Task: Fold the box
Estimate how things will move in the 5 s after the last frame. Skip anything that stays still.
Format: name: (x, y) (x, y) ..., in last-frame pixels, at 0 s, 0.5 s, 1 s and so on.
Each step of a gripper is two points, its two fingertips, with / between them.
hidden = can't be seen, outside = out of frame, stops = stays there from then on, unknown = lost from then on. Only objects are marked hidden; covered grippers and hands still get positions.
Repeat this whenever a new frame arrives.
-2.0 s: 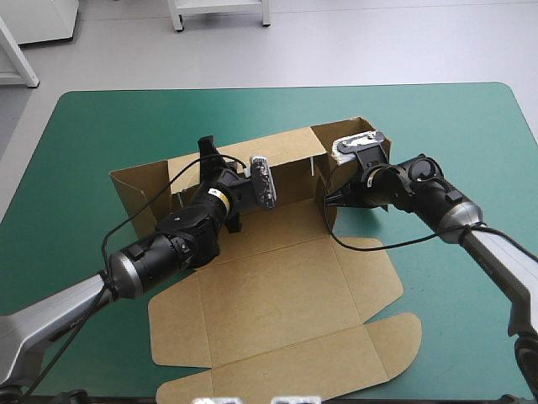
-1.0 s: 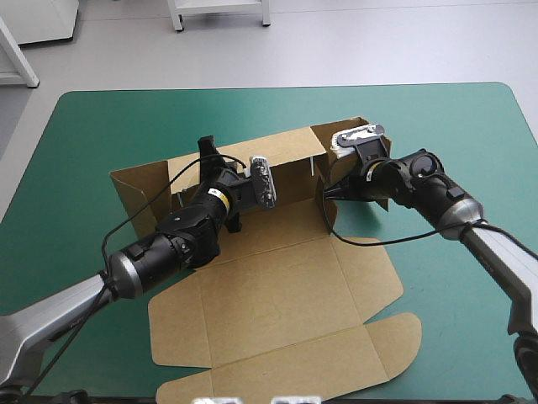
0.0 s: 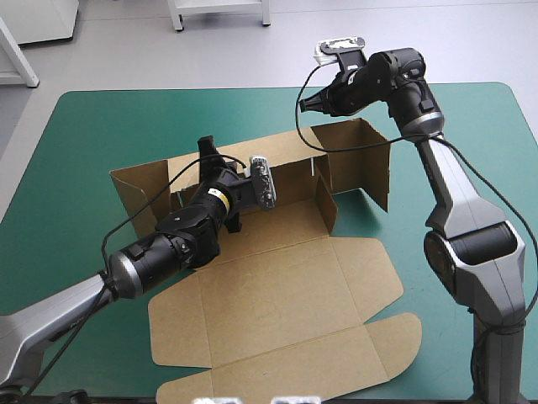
right gripper: (319, 112)/(324, 114) (342, 112)/(346, 114) (337, 120)/(342, 122) (338, 146)/(342, 149) (337, 155)/(341, 157) (330, 171)/(333, 175) (328, 176)/(331, 189) (326, 171)/(332, 194) (318, 177)/(329, 194) (306, 182)/(321, 197) (294, 178)/(311, 196)

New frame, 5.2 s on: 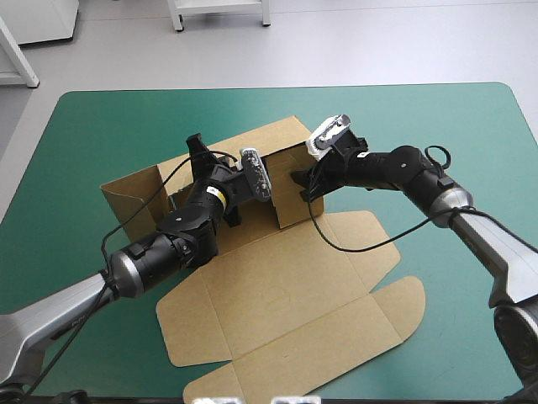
brown cardboard box: (265, 258) (264, 257) (264, 256) (269, 258) (271, 259) (282, 264) (294, 271) (298, 275) (298, 274) (295, 272) (292, 270)
left gripper: (219, 157)/(229, 175) (219, 157)/(229, 176) (218, 156)/(234, 184) (214, 154)/(240, 196) (219, 171)/(257, 214) (191, 160)/(235, 198) (156, 144)/(204, 174) (115, 125)/(157, 143) (126, 127)/(149, 138) (137, 132)/(148, 137) (140, 134)/(148, 138)
right gripper: (291, 174)/(308, 194) (289, 158)/(302, 182) (292, 155)/(302, 175) (294, 155)/(303, 171) (296, 157)/(303, 170) (306, 160)/(313, 169) (317, 164)/(325, 168) (329, 164)/(336, 167) (326, 164)/(336, 166) (323, 162)/(337, 162) (322, 158)/(342, 156)

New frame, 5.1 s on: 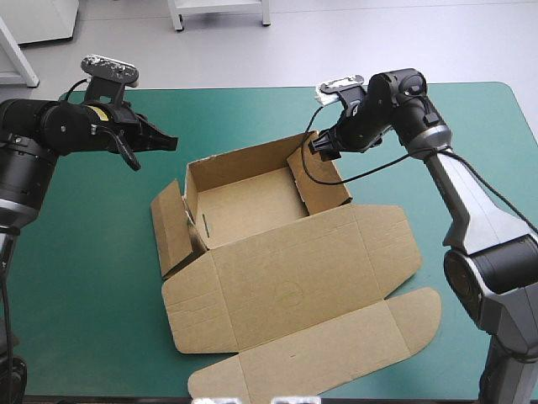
brown cardboard box: (291, 269) (291, 269) (292, 269) (300, 209) (301, 160) (304, 159) (315, 165) (318, 168) (320, 172) (321, 172) (322, 180)
left gripper: (141, 135)/(148, 138) (141, 135)/(148, 138) (144, 137)/(150, 140) (136, 137)/(142, 140) (144, 139)/(149, 141) (183, 128)/(184, 132) (202, 120)/(203, 123) (209, 113)/(209, 117) (214, 107)/(215, 110) (218, 103)/(219, 106) (230, 106)/(231, 111)
right gripper: (322, 157)/(344, 154) (324, 186)/(344, 179) (328, 187)/(338, 183) (360, 141)/(370, 139) (388, 99)/(398, 99) (393, 95)/(403, 95) (393, 101)/(403, 101) (390, 105)/(400, 105) (388, 108)/(398, 108) (387, 109)/(397, 109) (381, 114)/(391, 114)

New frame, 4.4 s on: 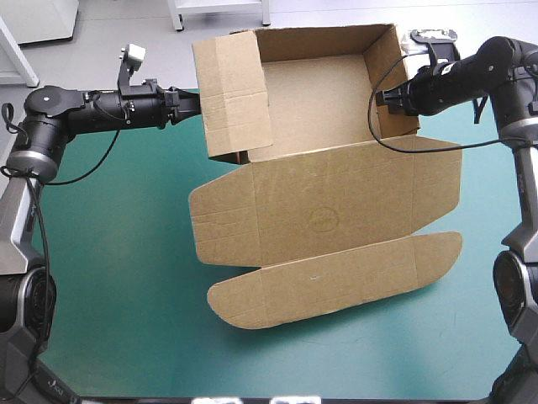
brown cardboard box: (321, 171) (323, 178) (316, 186) (308, 194) (293, 201) (300, 206) (299, 211) (287, 221) (265, 243) (268, 253) (271, 254)
left gripper: (215, 102)/(216, 105) (229, 106)/(230, 110) (234, 109)/(235, 114) (236, 113)/(238, 119) (216, 125)/(228, 131) (203, 135)/(217, 138) (198, 144)/(210, 145) (192, 152)/(201, 153) (184, 164)/(192, 165) (192, 174)/(199, 175) (197, 177)/(205, 178)
right gripper: (388, 108)/(398, 108) (383, 113)/(393, 113) (374, 120)/(384, 120) (364, 128)/(374, 127) (343, 137)/(353, 135) (344, 139)/(353, 137) (341, 143)/(350, 142) (331, 153)/(340, 151) (319, 175)/(328, 174) (322, 185)/(331, 183) (324, 188)/(335, 186)

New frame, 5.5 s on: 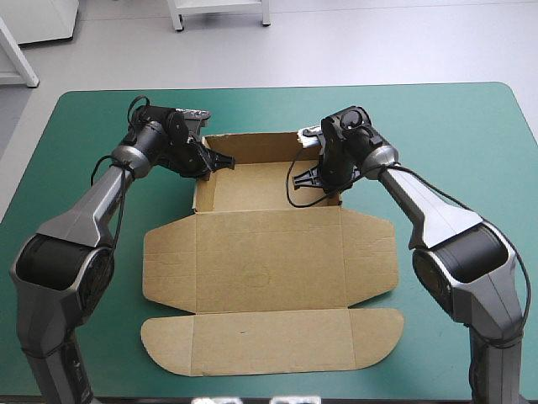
brown cardboard box: (270, 255) (273, 255) (273, 247) (273, 239) (272, 234) (271, 228) stops
left gripper: (198, 176)/(208, 178) (192, 180)/(218, 185) (188, 170)/(221, 175) (182, 164)/(221, 170) (166, 184)/(208, 192) (149, 204)/(196, 214) (138, 233)/(184, 244) (135, 261)/(177, 273) (136, 266)/(176, 278) stops
right gripper: (324, 192)/(337, 189) (315, 197)/(346, 189) (310, 177)/(344, 170) (306, 159)/(343, 151) (310, 152)/(347, 144) (313, 145)/(351, 136) (318, 140)/(357, 130) (322, 140)/(360, 131) (318, 151)/(354, 142) (316, 158)/(346, 152) (322, 161)/(336, 158)

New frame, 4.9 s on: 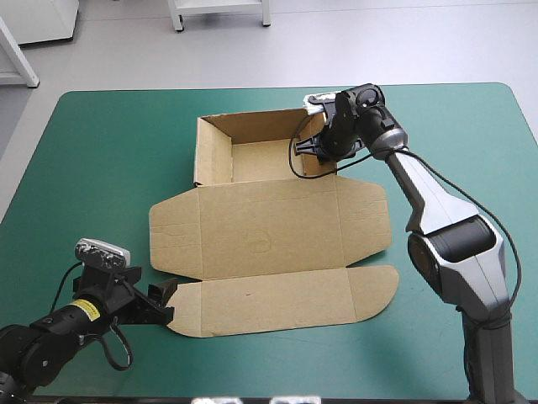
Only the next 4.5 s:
brown cardboard box: (271, 226) (281, 230) (332, 205) (400, 196) (472, 191) (477, 192) stops
left gripper: (137, 270)/(176, 282) (137, 270)/(176, 282) (138, 271)/(176, 283) (139, 271)/(176, 282) (139, 271)/(176, 282) (139, 271)/(176, 282) (139, 271)/(176, 282) (138, 263)/(175, 275) (138, 254)/(174, 267) (141, 262)/(177, 275)
right gripper: (320, 161)/(335, 157) (330, 161)/(339, 159) (388, 149)/(396, 149) (462, 150)/(467, 151) (536, 154)/(536, 157) (536, 158)/(536, 161) (536, 156)/(536, 162) (482, 153)/(491, 151) (414, 156)/(435, 144) (352, 250)/(382, 237)

